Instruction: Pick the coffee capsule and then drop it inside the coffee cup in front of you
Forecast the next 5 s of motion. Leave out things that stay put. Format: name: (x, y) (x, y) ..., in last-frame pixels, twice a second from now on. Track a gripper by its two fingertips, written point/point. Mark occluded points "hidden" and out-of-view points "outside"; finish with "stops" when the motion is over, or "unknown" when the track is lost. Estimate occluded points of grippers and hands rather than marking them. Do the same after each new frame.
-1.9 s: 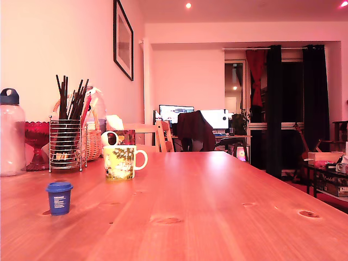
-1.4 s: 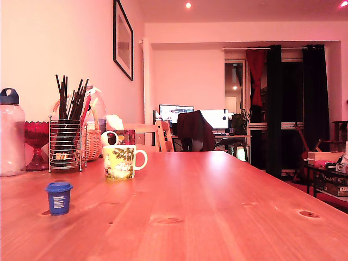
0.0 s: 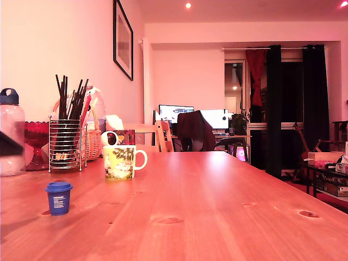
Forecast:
blue coffee capsule: (59, 198) (59, 198) (59, 198) (59, 198) (59, 198) (60, 198) (61, 182) (84, 130) (89, 109) (95, 93) (104, 97)
gripper: outside/(17, 144) (4, 169)/(36, 163) (29, 192)/(58, 189) (42, 199)/(70, 198) (48, 206)/(74, 206) (55, 206)/(66, 206) (58, 197)/(69, 196) (82, 141)/(92, 138) (96, 112)/(105, 109) (92, 96)/(101, 93) (104, 108)/(112, 106)

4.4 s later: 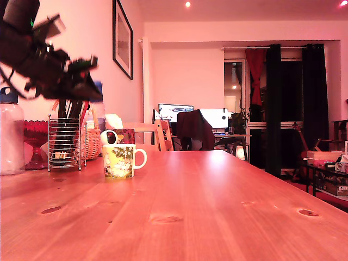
blue coffee capsule: (94, 92) (102, 96) (111, 100) (119, 104) (116, 119) (114, 134) (113, 140) (113, 140) hidden hidden hidden
gripper: (92, 101)/(101, 99) (103, 101)/(111, 99) (112, 106)/(120, 104) (117, 110)/(125, 108) (112, 142)/(120, 140) (108, 146)/(116, 144) (108, 147)/(116, 145) (107, 145)/(117, 143) (104, 128)/(122, 125) (111, 124)/(113, 123) (124, 60)/(124, 60)

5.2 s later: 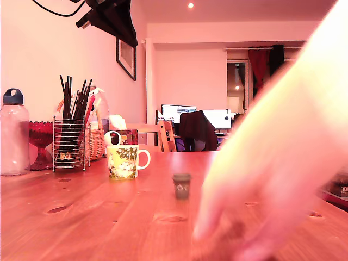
gripper: (132, 47)/(132, 47) (129, 36)/(129, 36) outside outside (132, 38)/(132, 38) (127, 70)/(127, 70) (129, 95)/(129, 95) (137, 145)/(137, 145) (135, 148)/(139, 147) (139, 168)/(160, 170) (140, 164)/(161, 166)

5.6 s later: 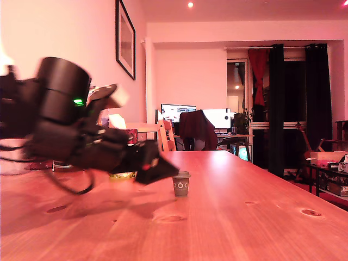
grey coffee capsule: (182, 184) (182, 184) (182, 184) (182, 184) (181, 183) (170, 169) (141, 142) (110, 142) (103, 137) (106, 125) (111, 118)
gripper: (155, 170)/(176, 173) (168, 180)/(189, 183) (177, 172)/(197, 174) (174, 184)/(195, 186) (179, 184)/(188, 185) (172, 184)/(181, 185) (140, 143)/(148, 143) (105, 144)/(113, 144) (99, 142)/(107, 142) (105, 126)/(113, 124) (109, 104)/(117, 103)

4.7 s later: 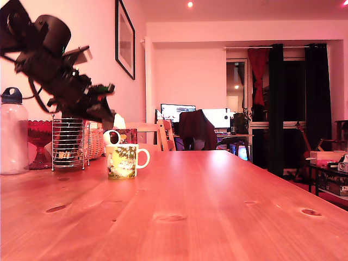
grey coffee capsule: (108, 120) (113, 117) (118, 119) (117, 137) (117, 137) hidden hidden hidden hidden hidden hidden
gripper: (104, 122)/(113, 121) (111, 108)/(119, 106) (117, 119)/(124, 118) (115, 144)/(123, 143) (115, 144)/(123, 142) (109, 140)/(130, 137) (118, 135)/(125, 133) (124, 117)/(124, 117) (137, 115)/(137, 115) (108, 112)/(108, 112) (64, 121)/(64, 121)

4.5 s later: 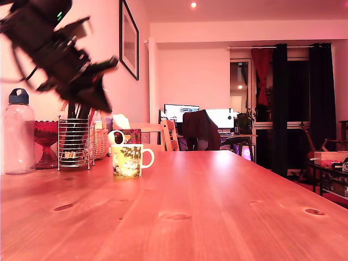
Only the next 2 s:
gripper: (108, 112)/(108, 112) (64, 121)/(64, 121) (21, 113)/(22, 113) outside outside

